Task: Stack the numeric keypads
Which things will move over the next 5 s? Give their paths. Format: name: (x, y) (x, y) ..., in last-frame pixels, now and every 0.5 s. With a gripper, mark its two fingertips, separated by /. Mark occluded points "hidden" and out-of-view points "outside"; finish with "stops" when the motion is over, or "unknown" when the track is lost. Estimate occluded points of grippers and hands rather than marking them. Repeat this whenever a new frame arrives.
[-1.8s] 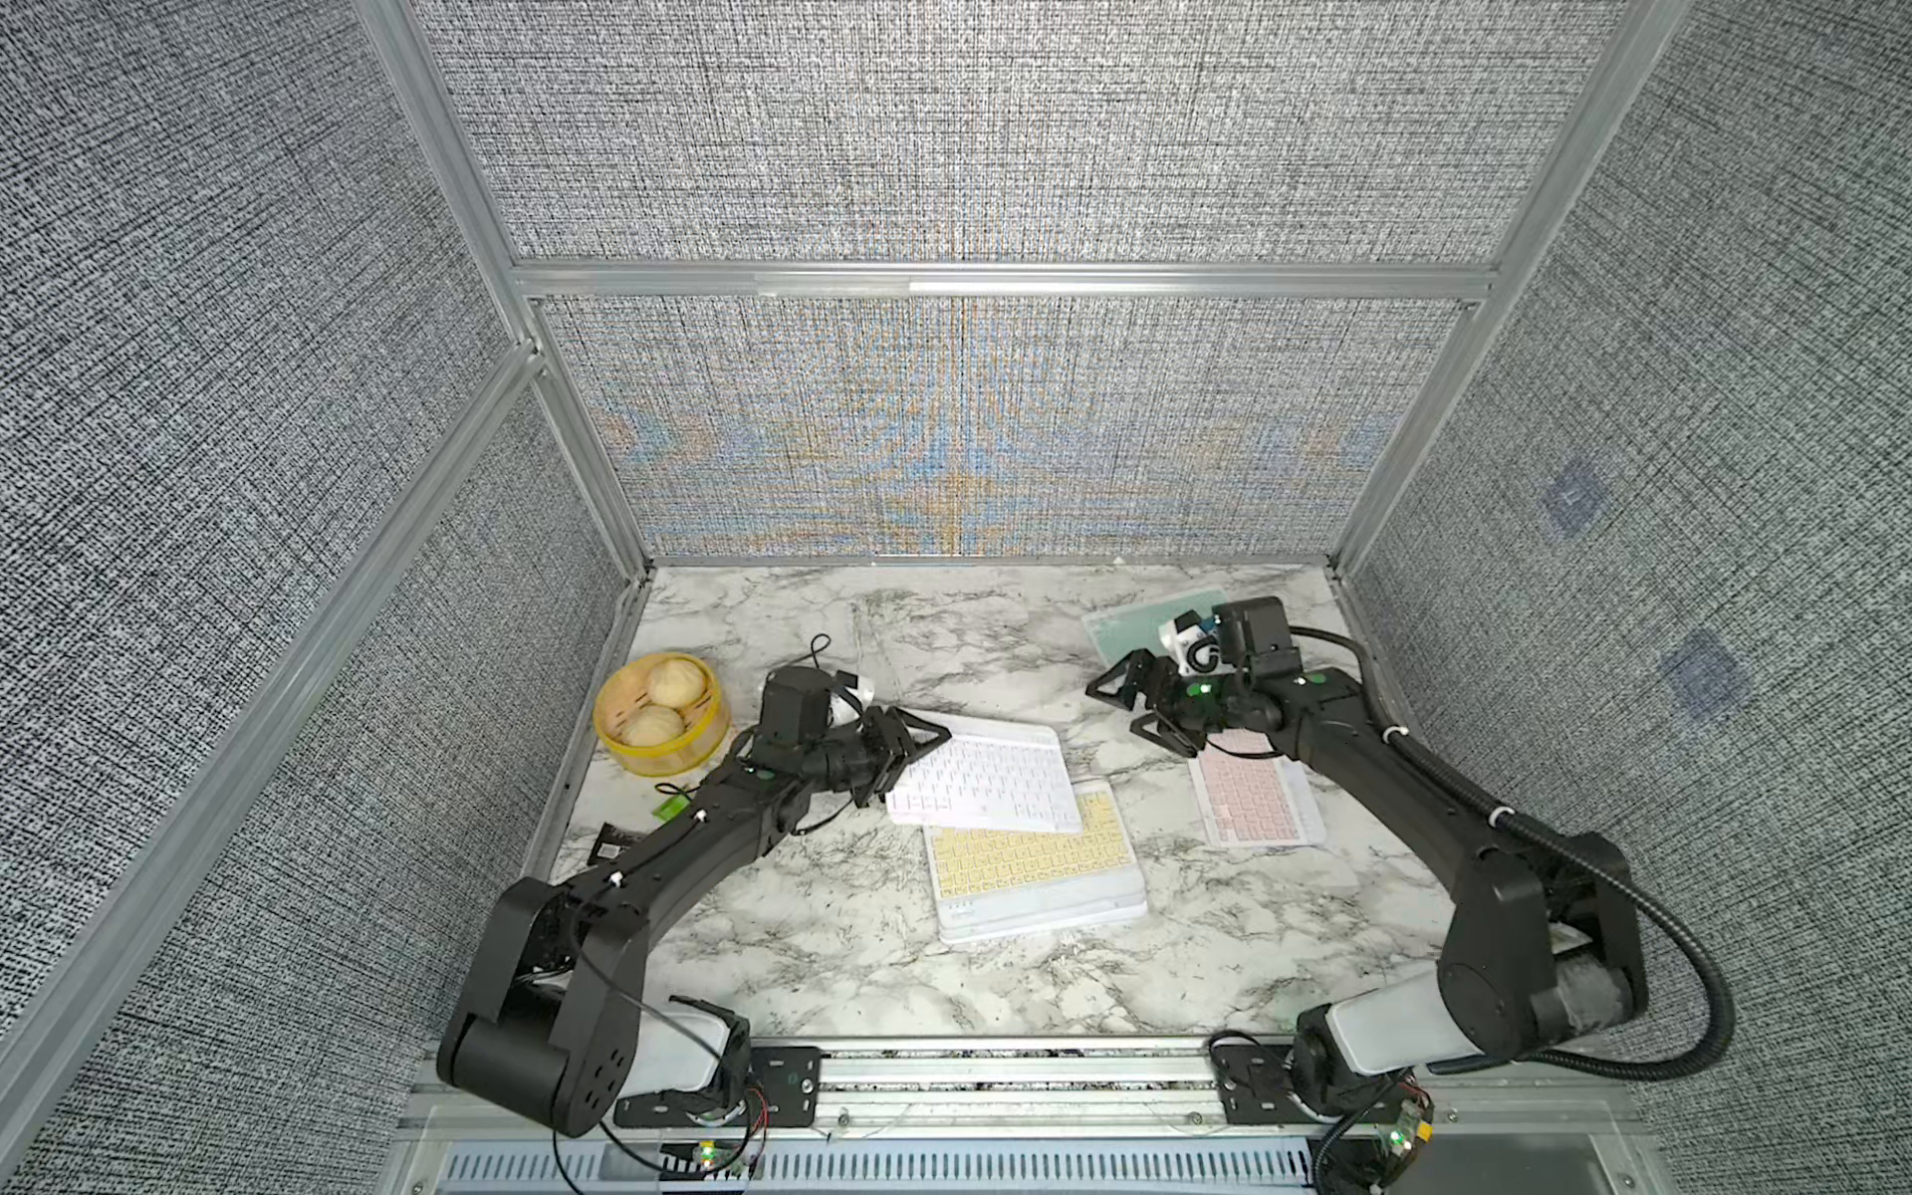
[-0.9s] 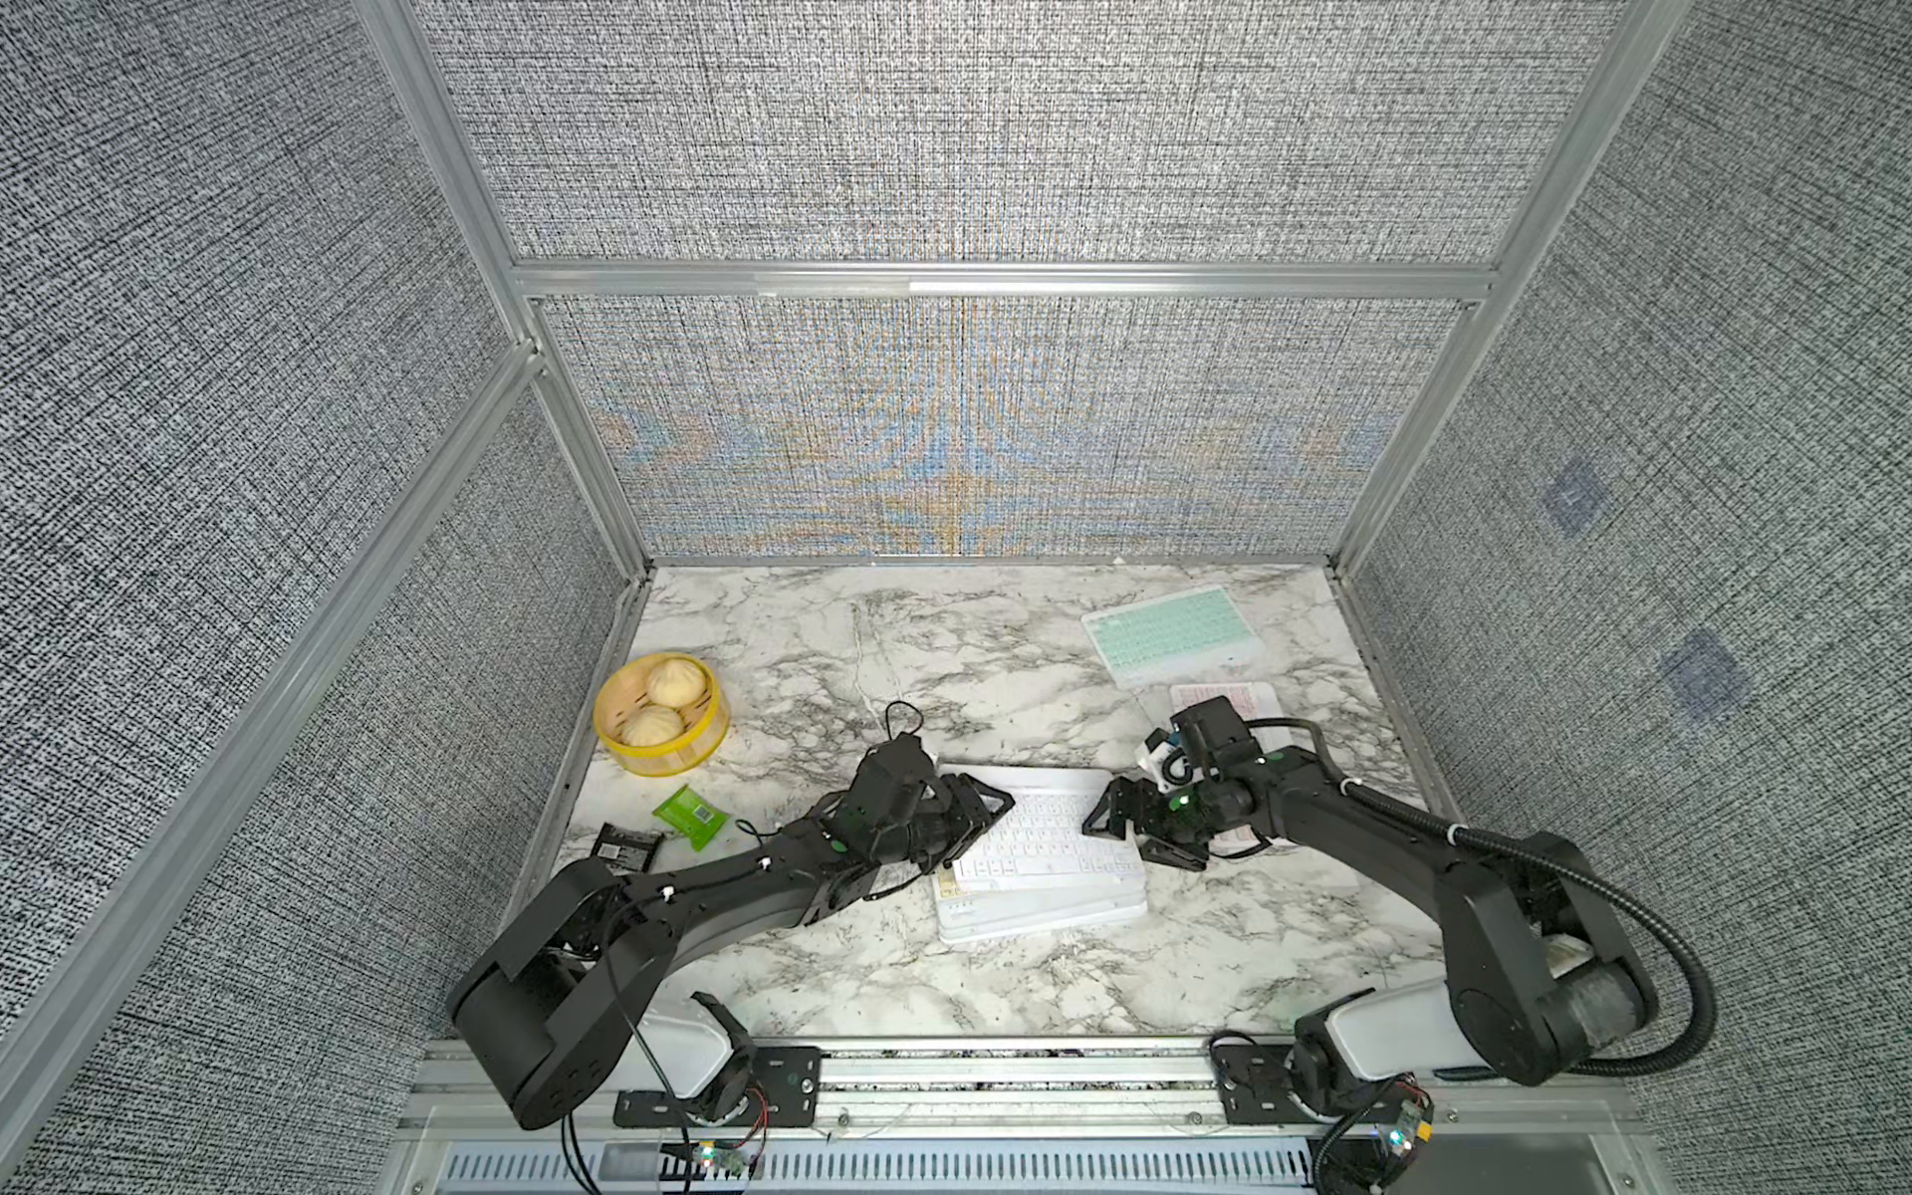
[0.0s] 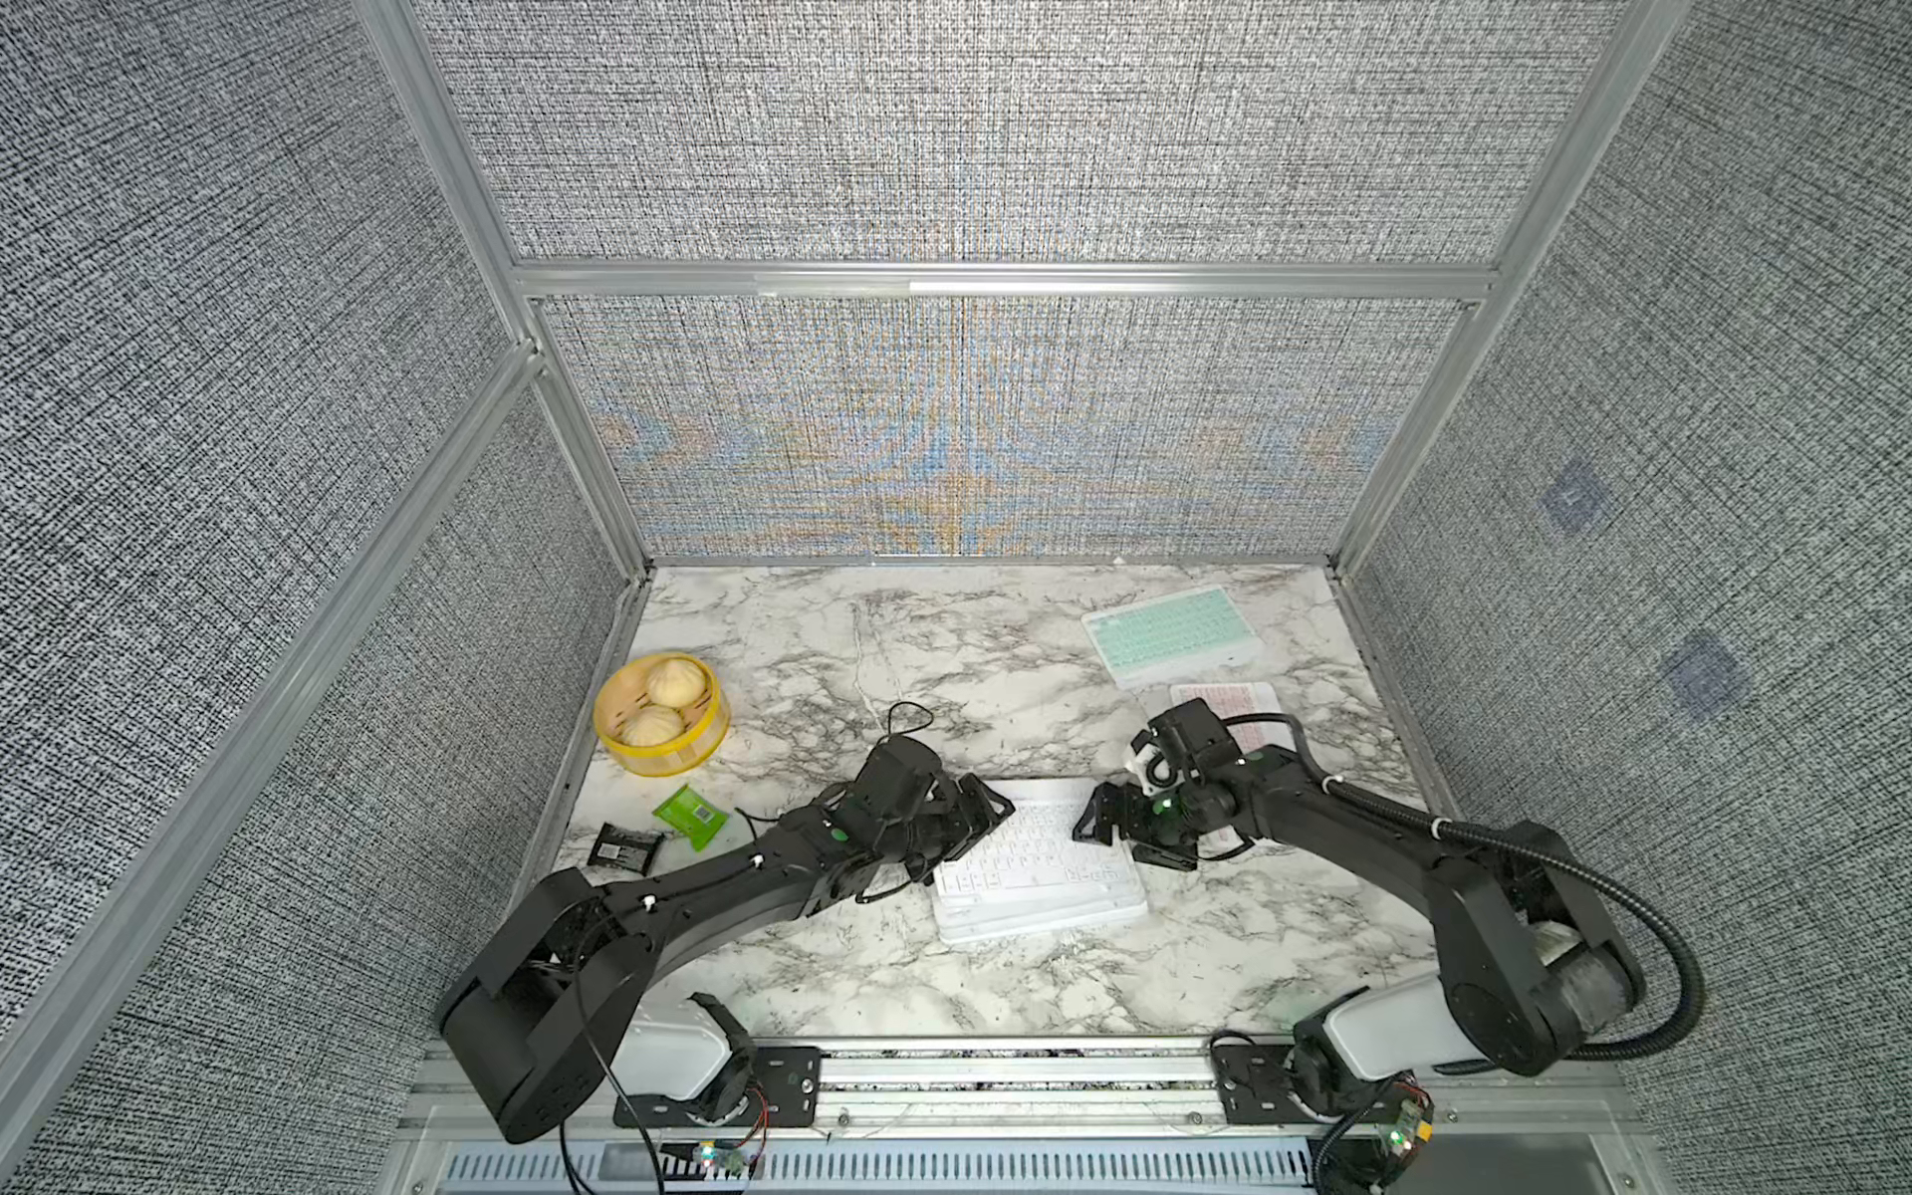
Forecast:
left gripper: (1016, 807)/(986, 831) (1013, 816)/(962, 854) (1013, 808)/(947, 854) (989, 823)/(908, 874) (995, 823)/(894, 878) (992, 834)/(883, 888) (1009, 819)/(898, 869) (1011, 813)/(896, 856) (998, 829)/(886, 874) (1010, 820)/(898, 863) (1022, 810)/(908, 851)

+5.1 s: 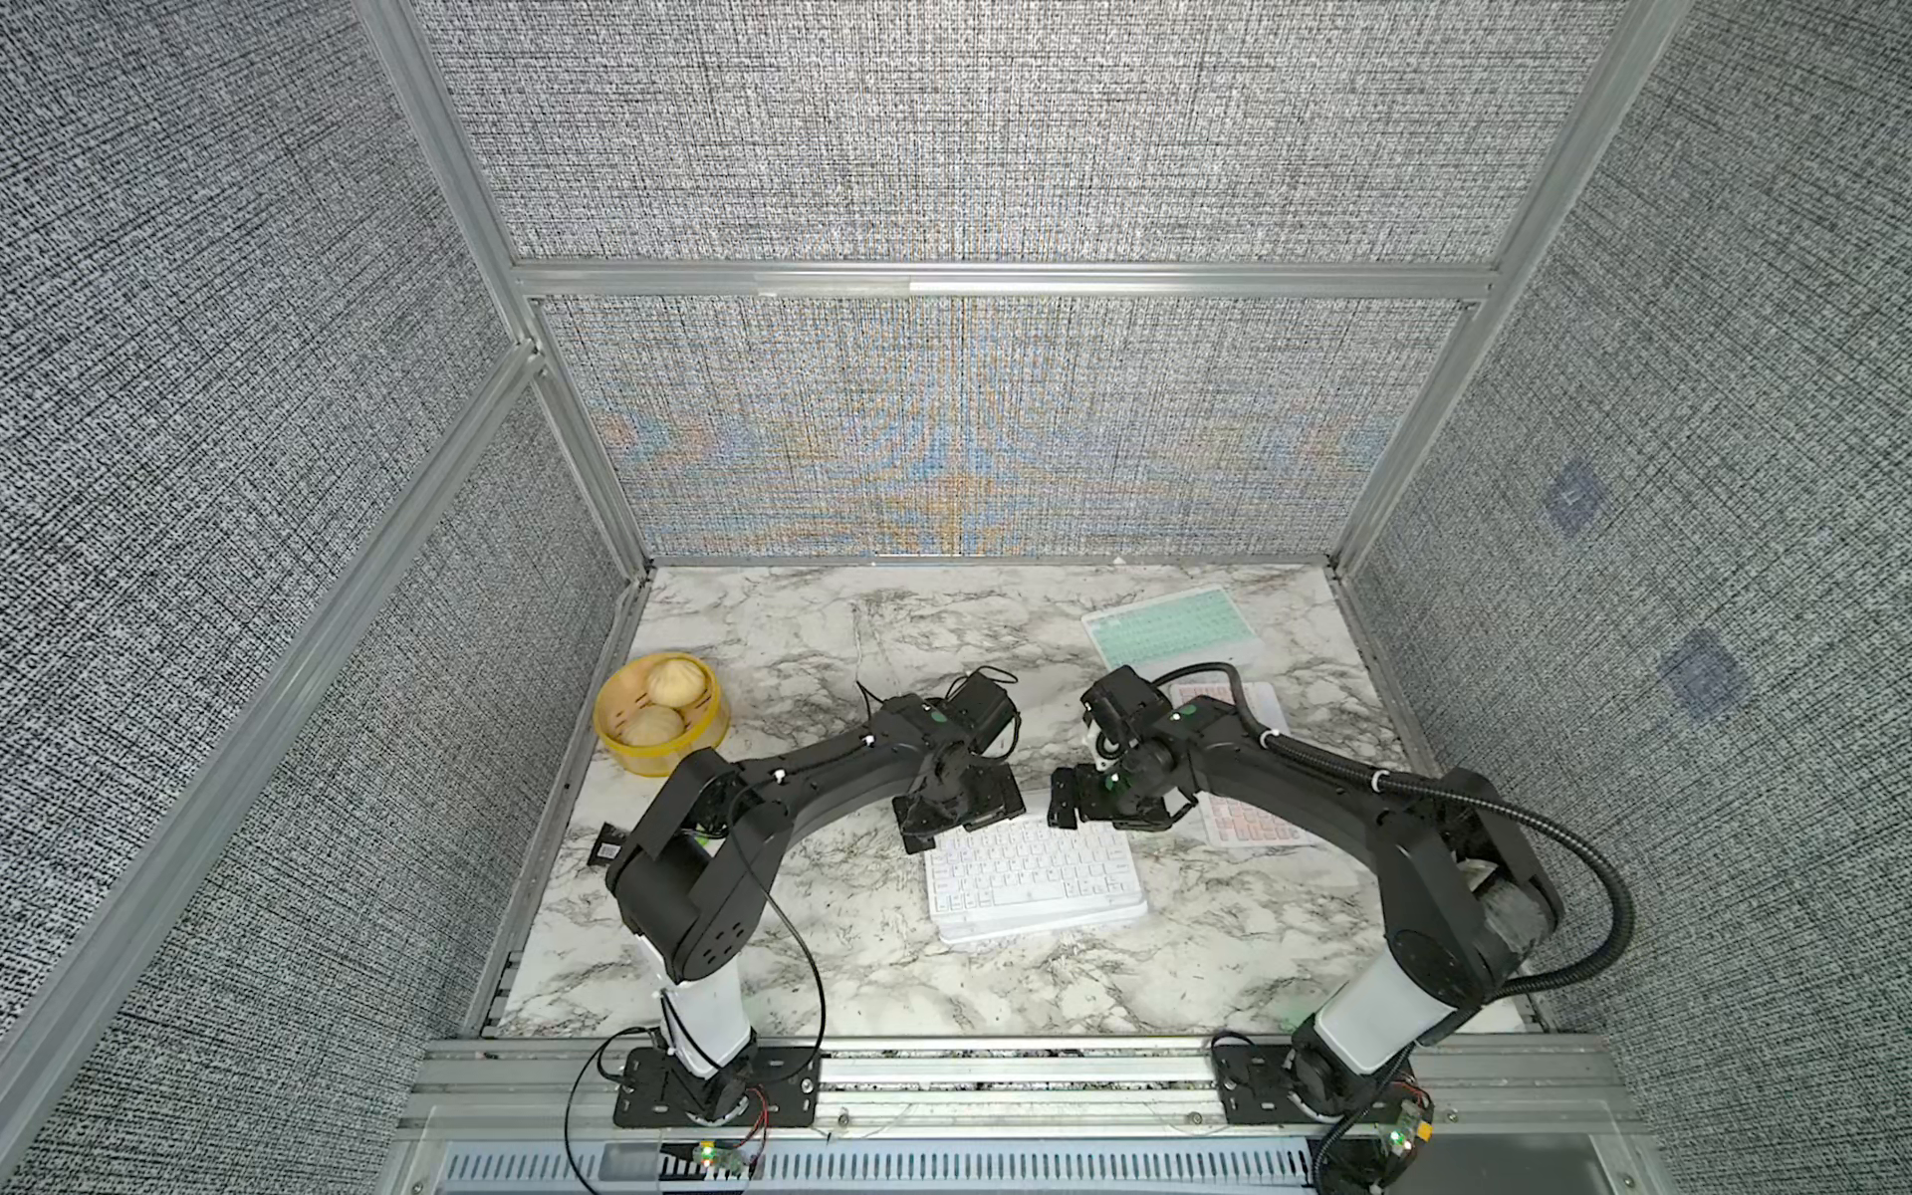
pink keyboard: (1246, 762) (1246, 762) (1246, 762) (1246, 762) (1240, 729) (1237, 714) (1237, 714) (1237, 714) (1237, 714) (1213, 720) (1117, 732)
left gripper: (1022, 810)/(908, 851) (1004, 768)/(890, 810) (956, 702)/(851, 735) (926, 694)/(822, 731) (912, 698)/(810, 739) (910, 702)/(811, 747) (925, 678)/(824, 723) (942, 641)/(858, 699) (1031, 592)/(950, 648) (1055, 609)/(968, 663) (1022, 654)/(926, 693)
right gripper: (1049, 825)/(1123, 828) (1087, 801)/(1168, 813) (1180, 750)/(1258, 804) (1157, 752)/(1230, 816) (1122, 695)/(1190, 757) (1176, 697)/(1247, 760) (1186, 680)/(1258, 747) (1246, 640)/(1311, 707) (1276, 618)/(1332, 681) (1243, 642)/(1303, 702) (1150, 693)/(1213, 744)

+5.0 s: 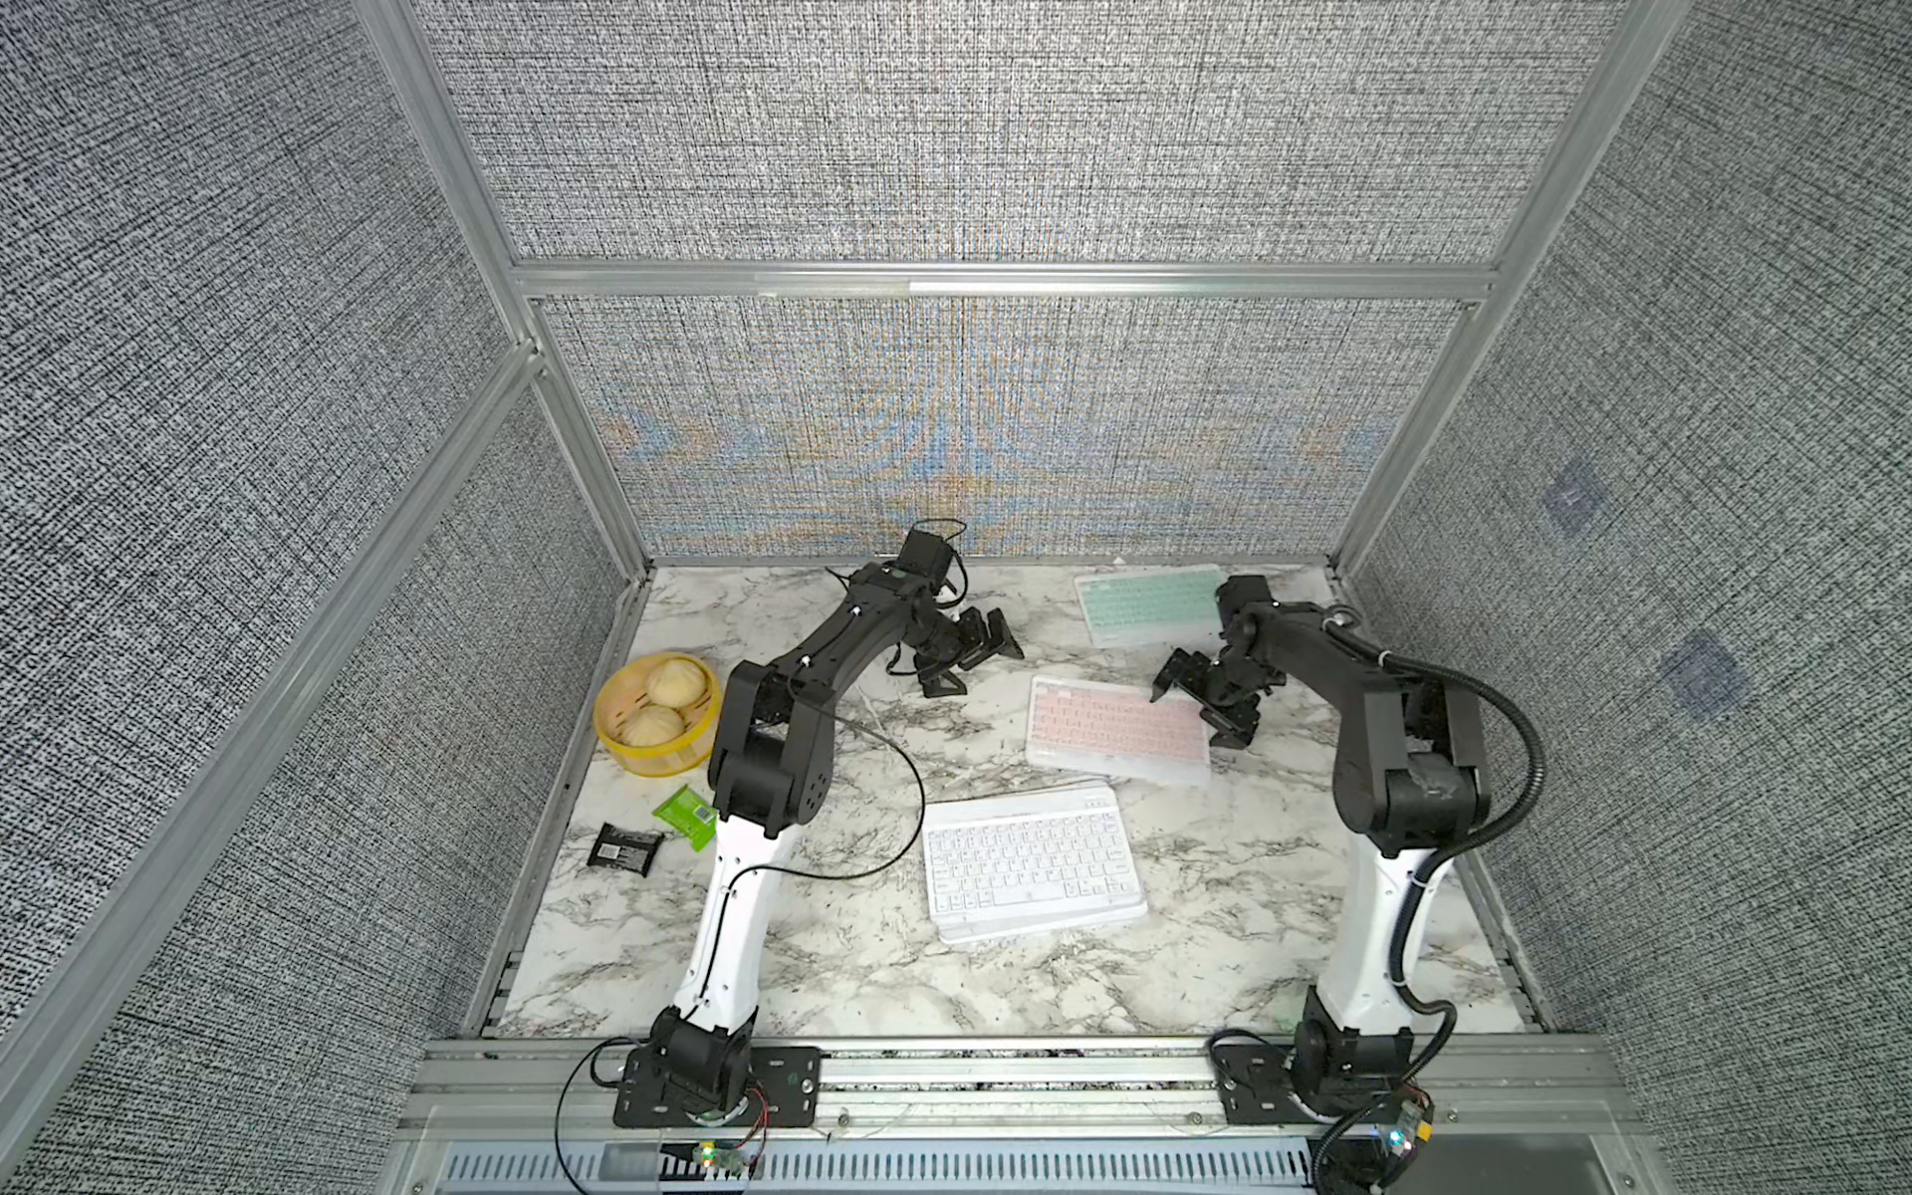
pink keyboard: (1117, 732) (1053, 716) (1023, 709) (1024, 693) (1008, 678) (1010, 670) (1010, 678) (999, 703) (1010, 783) (1040, 819) (1037, 828)
left gripper: (1022, 654)/(926, 693) (1002, 679)/(907, 708) (992, 678)/(900, 705) (994, 637)/(910, 683) (996, 631)/(926, 669) (975, 647)/(918, 678) (966, 665)/(906, 692) (951, 700)/(919, 721) (962, 798)/(944, 816) (995, 831)/(965, 854) (989, 836)/(953, 866)
right gripper: (1150, 693)/(1213, 744) (1082, 687)/(1148, 730) (1048, 685)/(1117, 720) (1043, 683)/(1112, 718) (1030, 664)/(1087, 708) (1028, 666)/(1085, 708) (1036, 661)/(1093, 708) (1070, 646)/(1130, 689) (1090, 750)/(1159, 783) (1079, 807)/(1147, 840) (1064, 825)/(1135, 851)

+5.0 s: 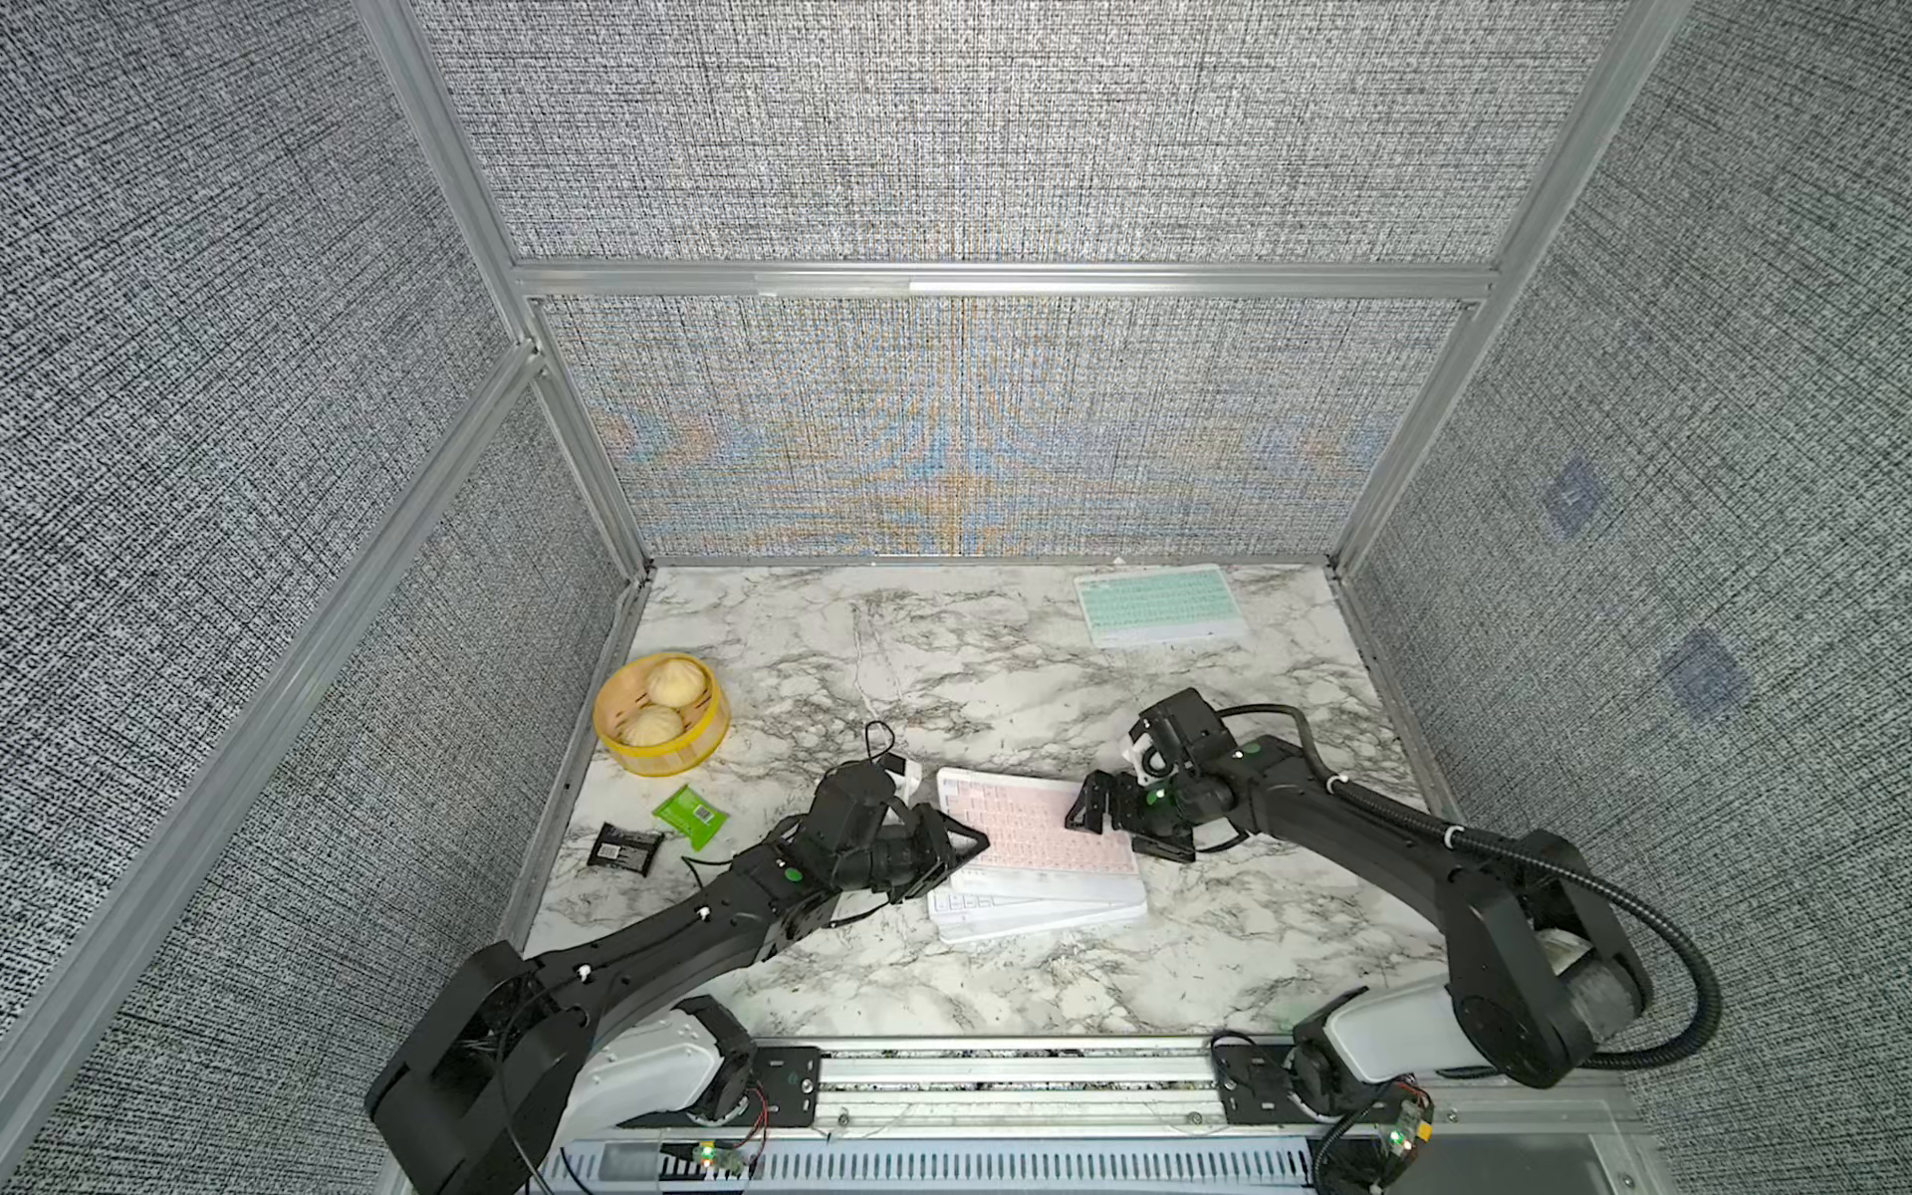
mint green keyboard: (1159, 606) (1159, 606) (1159, 606) (1159, 606) (1159, 606) (1159, 606) (1159, 606) (1058, 621) (983, 648) (965, 702) (962, 710)
left gripper: (989, 836)/(953, 866) (989, 836)/(923, 887) (964, 844)/(883, 902) (959, 750)/(859, 795) (1007, 657)/(905, 691) (1012, 603)/(936, 658) (1007, 586)/(947, 657) (995, 580)/(941, 651) (953, 603)/(884, 672) (941, 666)/(854, 711) (921, 701)/(827, 736)
right gripper: (1064, 825)/(1135, 851) (1061, 831)/(1135, 854) (1058, 821)/(1133, 844) (1062, 759)/(1132, 780) (1097, 648)/(1163, 676) (1168, 577)/(1224, 623) (1210, 556)/(1255, 615) (1096, 559)/(1132, 603) (1019, 586)/(1058, 624) (998, 651)/(1052, 687) (1020, 676)/(1081, 707)

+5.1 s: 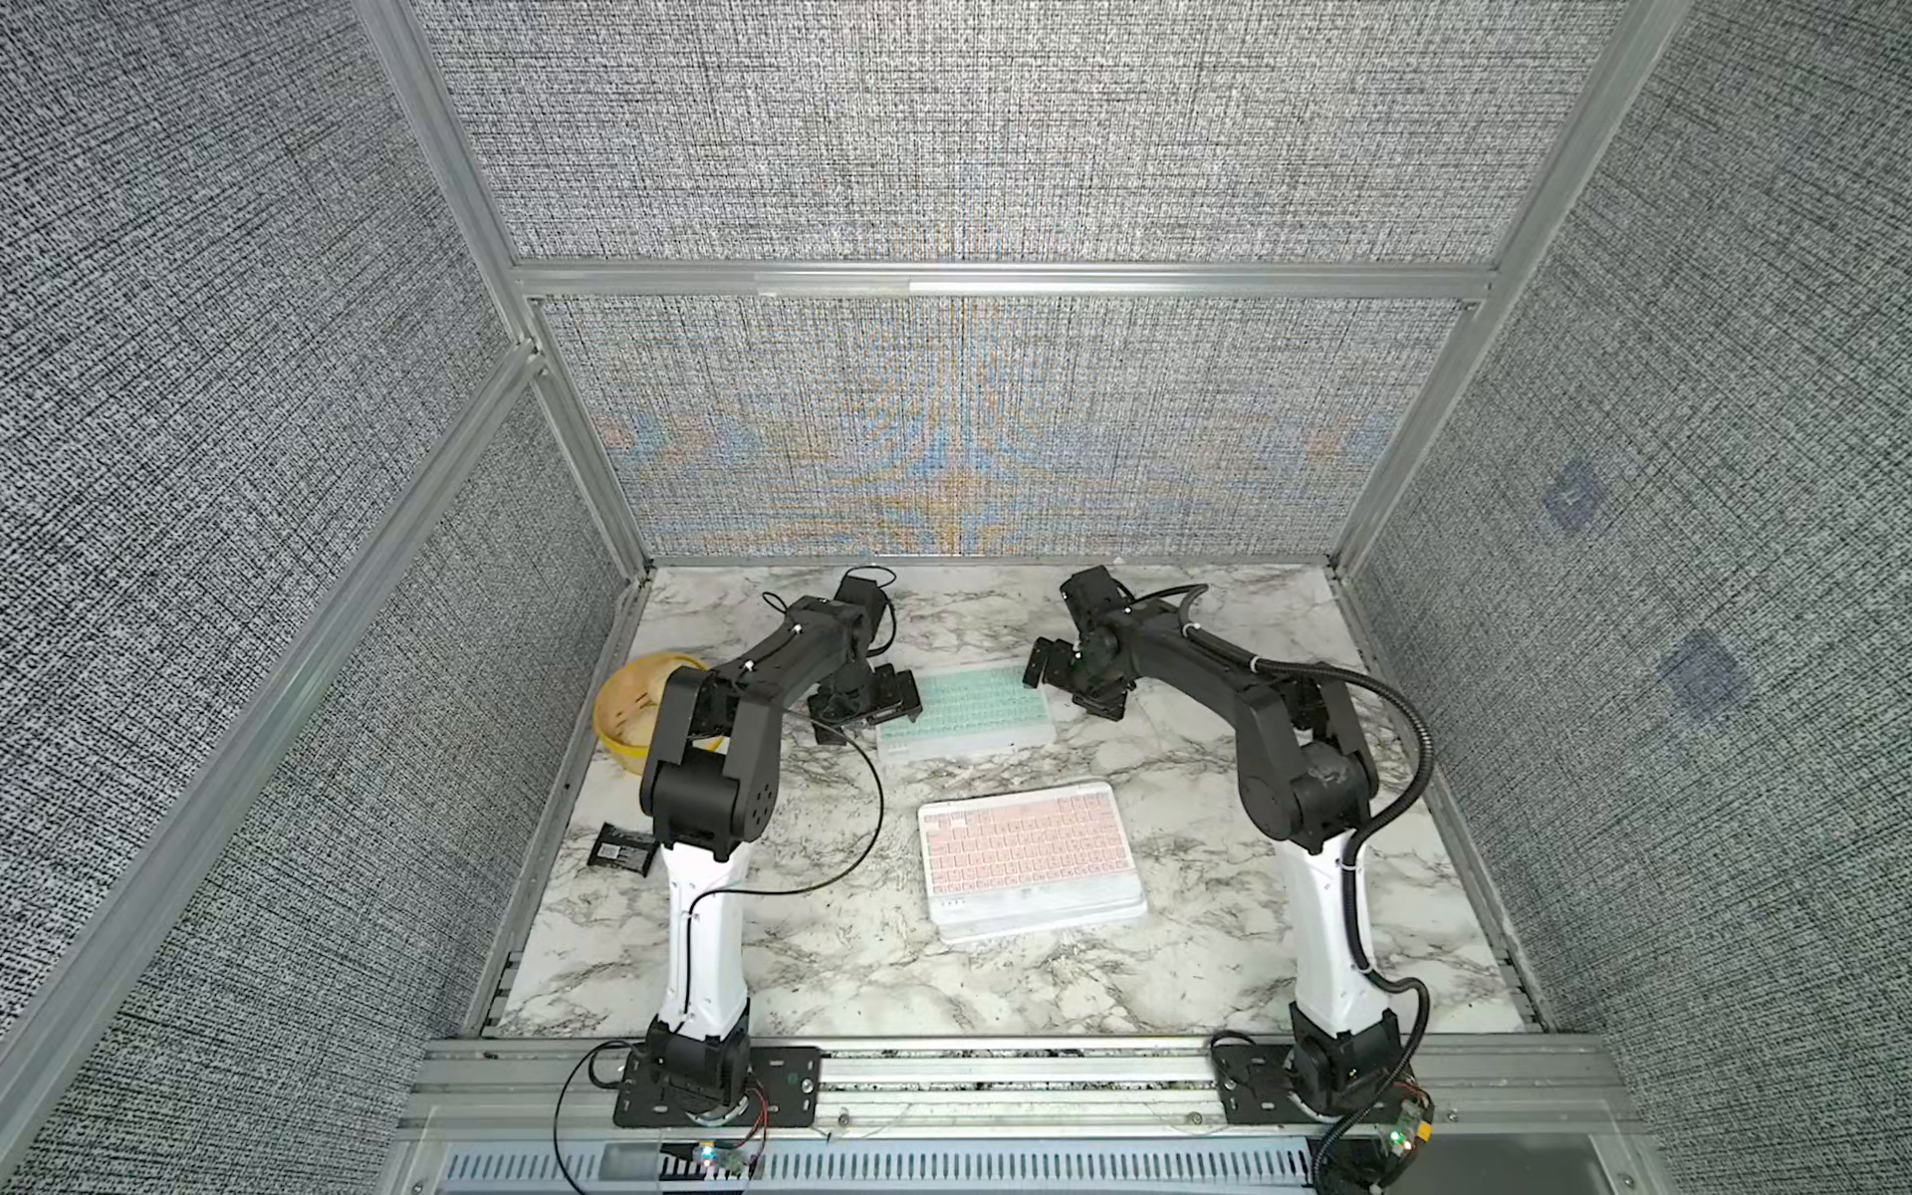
mint green keyboard: (962, 711) (962, 711) (941, 718) (920, 726) (911, 729) (912, 728) (918, 721) (925, 710) (937, 682) (962, 632) (977, 600)
left gripper: (917, 708)/(822, 741) (938, 702)/(845, 735) (913, 707)/(821, 745) (888, 712)/(796, 755) (872, 729)/(777, 774) (877, 730)/(790, 777) (886, 730)/(809, 789) (894, 716)/(820, 785) (901, 670)/(834, 746) (915, 577)/(870, 644) (948, 547)/(924, 605)
right gripper: (1025, 681)/(1087, 711) (986, 684)/(1049, 711) (972, 685)/(1036, 714) (958, 687)/(1024, 716) (938, 705)/(1007, 732) (935, 709)/(1002, 730) (945, 694)/(1007, 719) (952, 672)/(1008, 702) (965, 654)/(1016, 688) (979, 637)/(1025, 680) (986, 631)/(1011, 680)

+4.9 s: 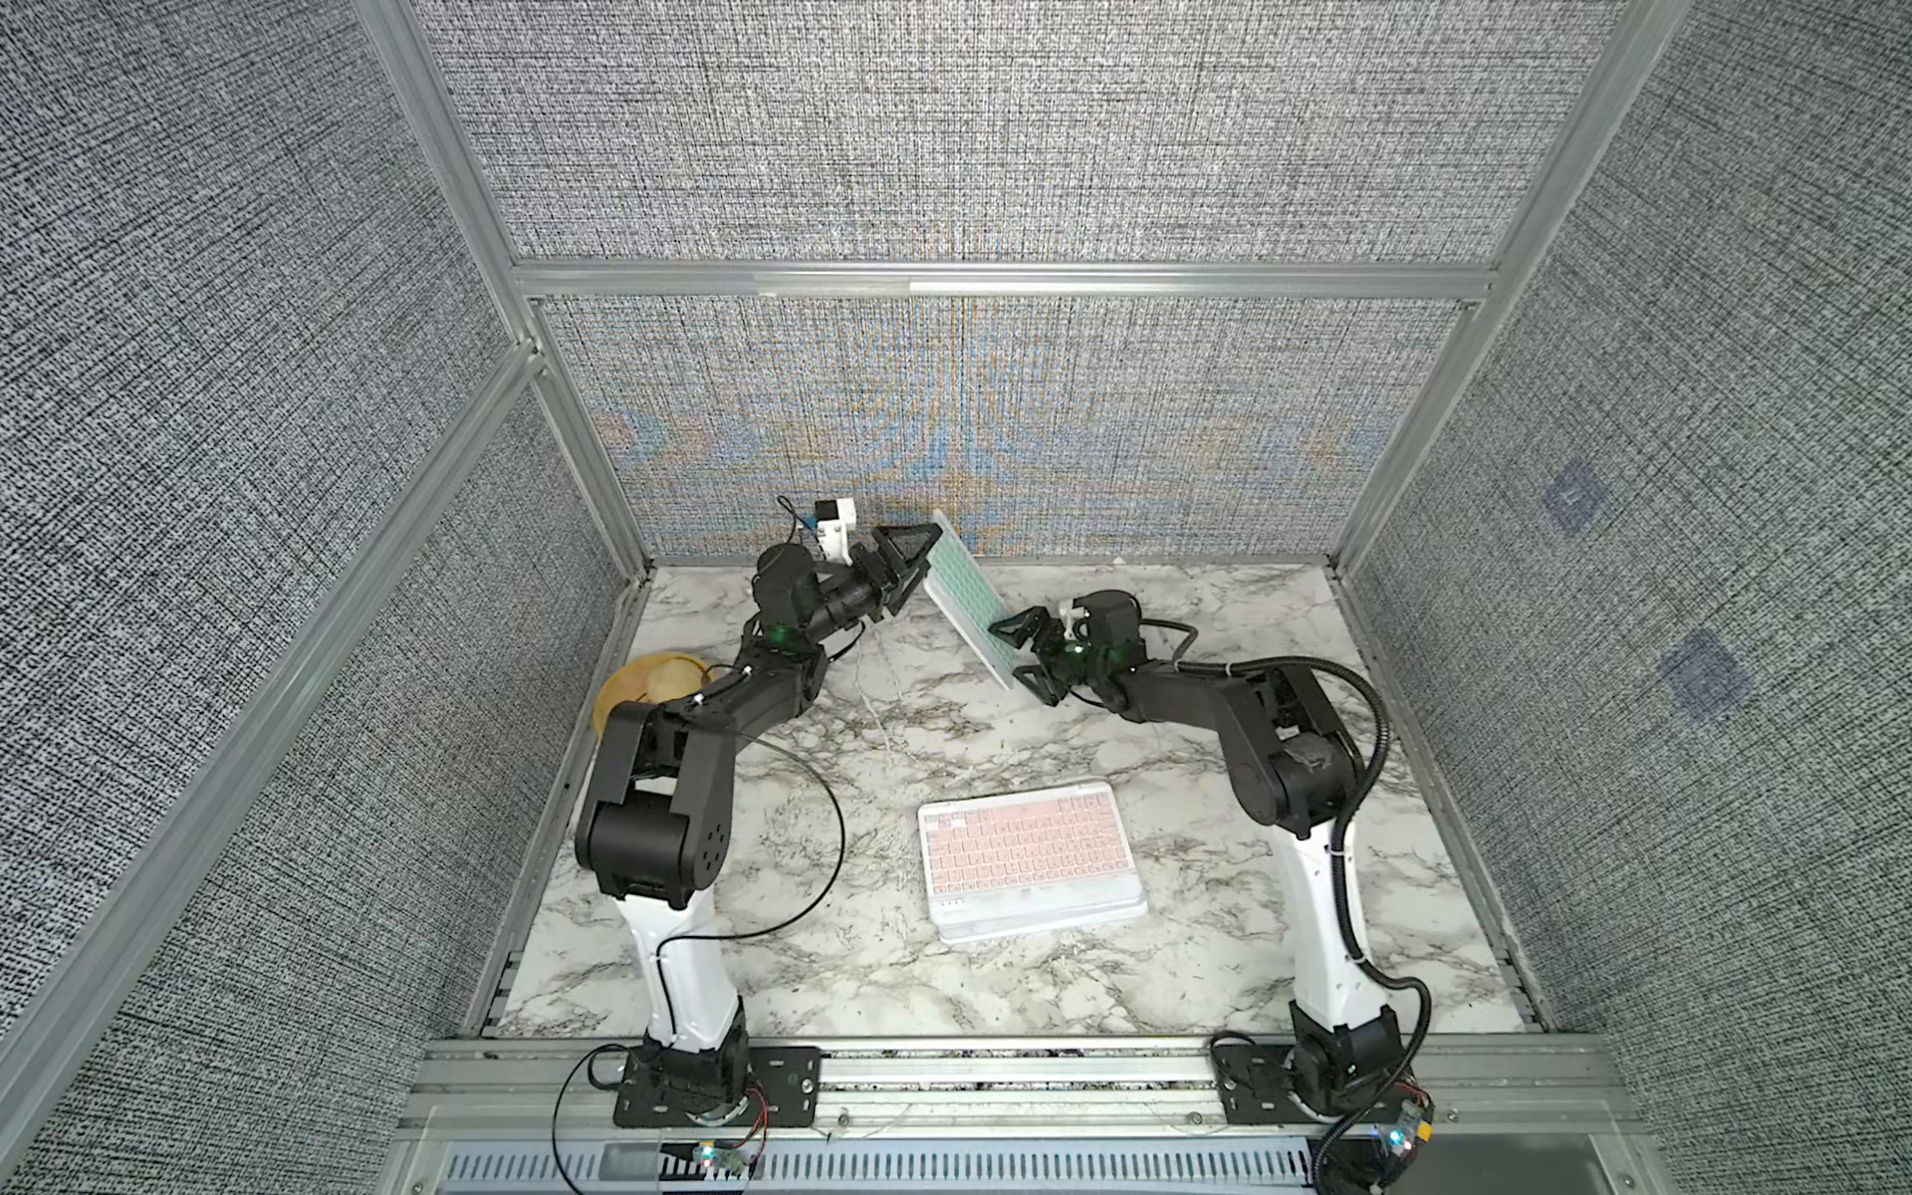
mint green keyboard: (974, 603) (985, 599) (991, 610) (992, 610) (951, 643) (937, 673) (921, 685) (898, 687) (909, 692) (928, 698) (930, 697)
left gripper: (941, 529)/(908, 592) (962, 582)/(952, 633) (962, 580)/(943, 633) (957, 596)/(910, 660) (947, 627)/(885, 693) (948, 657)/(883, 723) (916, 662)/(846, 721) (860, 651)/(783, 698) (866, 676)/(791, 723) (889, 710)/(817, 760) (891, 715)/(819, 765)
right gripper: (989, 627)/(1016, 675) (990, 637)/(1013, 687) (1014, 631)/(1045, 680) (1023, 590)/(1061, 633) (960, 603)/(1006, 638) (940, 623)/(982, 658) (940, 644)/(984, 680) (943, 668)/(996, 703) (951, 663)/(1005, 698) (960, 651)/(1014, 687) (957, 651)/(1011, 684)

